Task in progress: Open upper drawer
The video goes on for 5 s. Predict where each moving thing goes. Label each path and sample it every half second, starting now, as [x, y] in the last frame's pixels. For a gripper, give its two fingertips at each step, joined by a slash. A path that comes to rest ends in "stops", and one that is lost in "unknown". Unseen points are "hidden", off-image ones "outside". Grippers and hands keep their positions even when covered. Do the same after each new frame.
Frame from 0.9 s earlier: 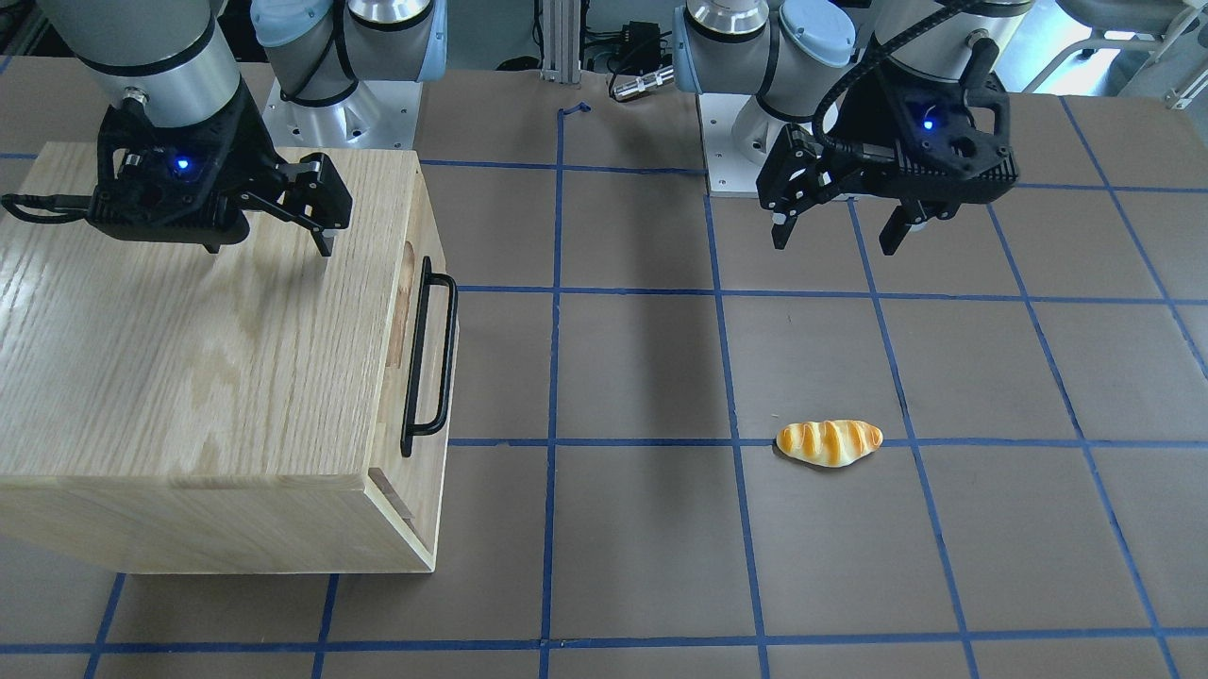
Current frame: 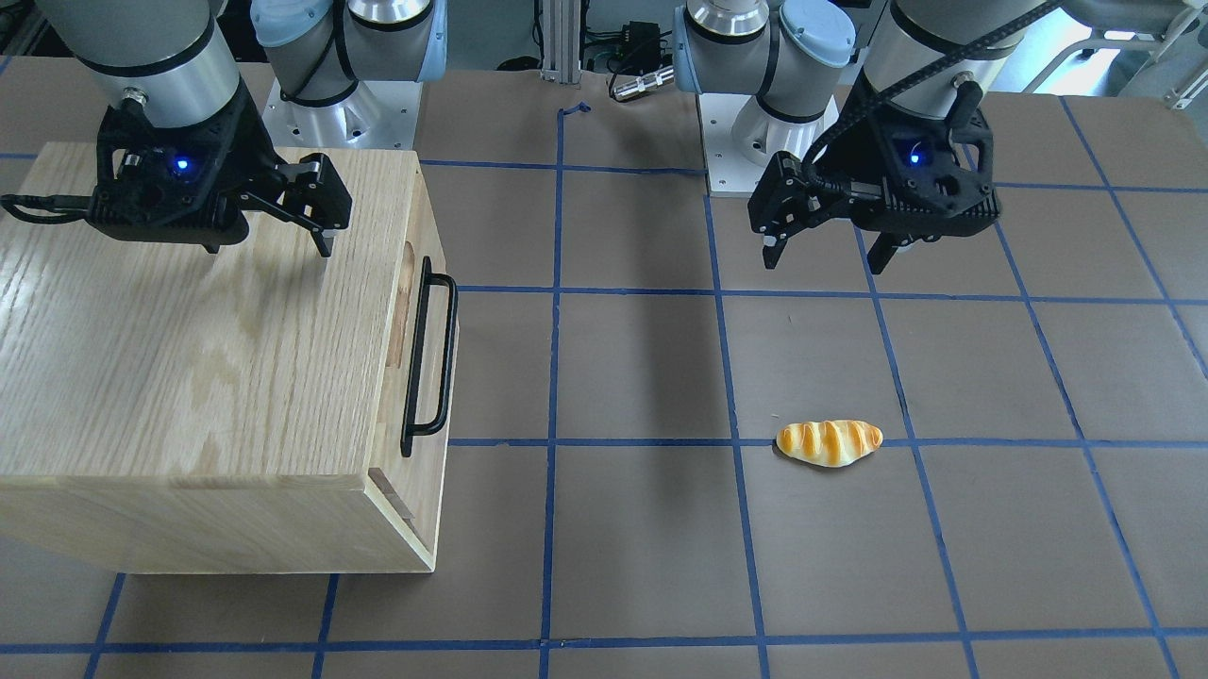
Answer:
wooden upper drawer with black handle: [245, 343] [245, 343] [245, 343] [245, 343] [245, 343] [253, 343] [260, 343] [287, 343] [328, 343] [361, 343] [394, 343]
robot's left gripper: [866, 269]/[770, 265] [771, 316]/[681, 312] [613, 351]/[525, 342] [532, 350]/[446, 336] [514, 352]/[429, 336] [515, 359]/[431, 343] [530, 365]/[446, 348] [558, 371]/[474, 355] [604, 379]/[520, 367] [633, 376]/[551, 364] [664, 374]/[582, 363]

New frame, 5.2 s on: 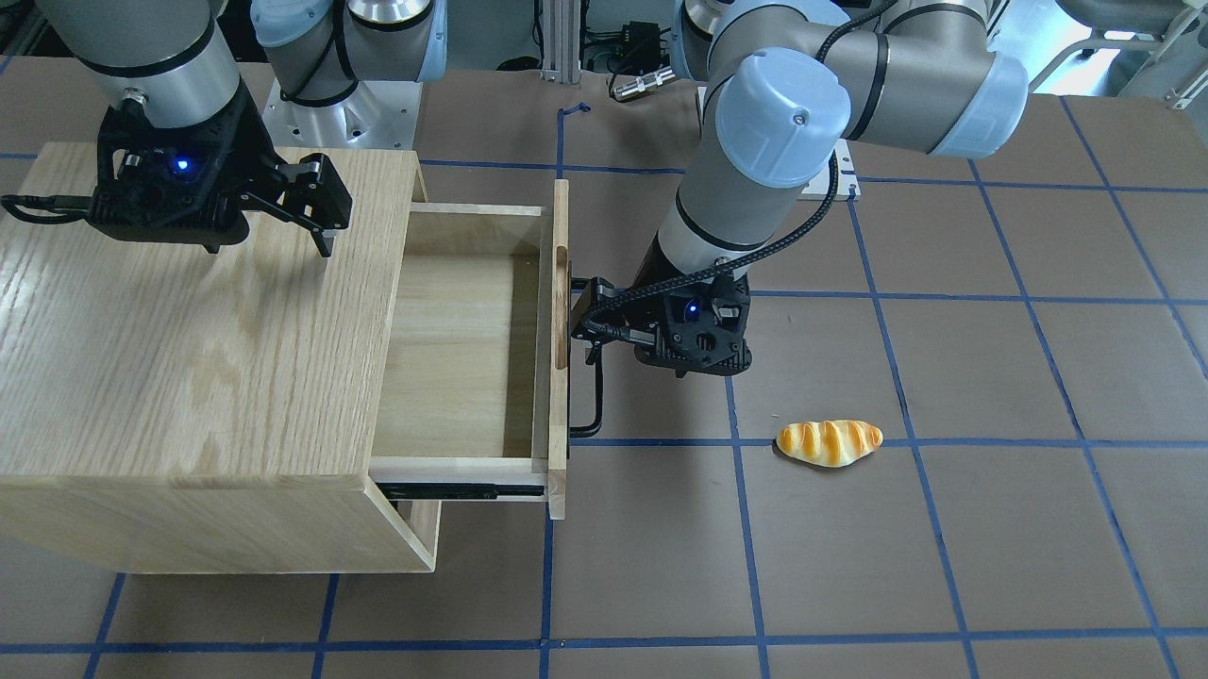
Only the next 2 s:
wooden upper drawer with black handle: [404, 343] [433, 343] [447, 343] [453, 343] [458, 343]
robot's left gripper: [673, 373]/[591, 362] [702, 371]/[620, 361] [723, 367]/[641, 356] [758, 346]/[673, 335] [841, 247]/[742, 240]

